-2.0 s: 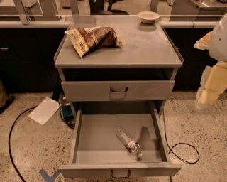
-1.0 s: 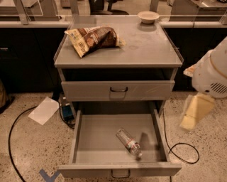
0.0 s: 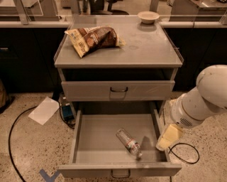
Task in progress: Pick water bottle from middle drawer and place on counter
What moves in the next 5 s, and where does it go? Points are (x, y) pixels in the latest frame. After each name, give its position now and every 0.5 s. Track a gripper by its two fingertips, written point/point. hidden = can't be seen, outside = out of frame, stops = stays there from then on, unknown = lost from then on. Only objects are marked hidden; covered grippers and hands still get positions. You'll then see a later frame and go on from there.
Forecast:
robot gripper with yellow fingers: (159, 148)/(170, 102) (152, 147)/(164, 105) (145, 147)/(158, 108) (138, 148)/(152, 111) (130, 152)/(144, 116) (122, 156)/(136, 121) (115, 161)/(129, 127) (116, 157)/(131, 127) (115, 157)/(131, 128) (114, 156)/(130, 129) (113, 156)/(128, 131)

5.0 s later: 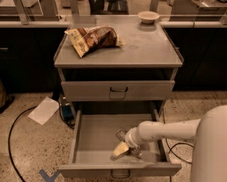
clear plastic water bottle: (129, 143) (129, 143) (128, 144) (125, 148) (124, 148) (123, 140) (123, 134) (123, 116) (122, 98) (126, 90) (129, 82)
robot gripper with yellow fingers: (113, 156)/(128, 131) (115, 157)/(129, 135) (116, 156)/(128, 139) (118, 151)/(125, 142) (120, 148)/(124, 142) (119, 141)/(123, 134) (118, 134)/(123, 127) (119, 117)/(123, 109) (118, 99)/(122, 91) (121, 91)/(125, 83) (124, 82)/(128, 75)

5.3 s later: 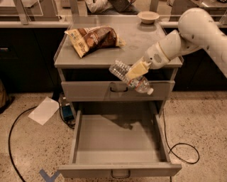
clear plastic water bottle: (131, 77) (132, 61) (129, 49) (124, 42) (125, 47) (127, 48) (129, 49) (132, 50) stops
robot gripper with yellow fingers: (127, 77)/(131, 70) (129, 60)/(133, 53) (127, 48)/(131, 42) (123, 42)/(127, 36) (122, 47)/(126, 41) (122, 49)/(126, 42) (125, 50)/(129, 43) (127, 51)/(131, 44) (128, 51)/(132, 44) (127, 52)/(133, 43) (124, 57)/(135, 41)

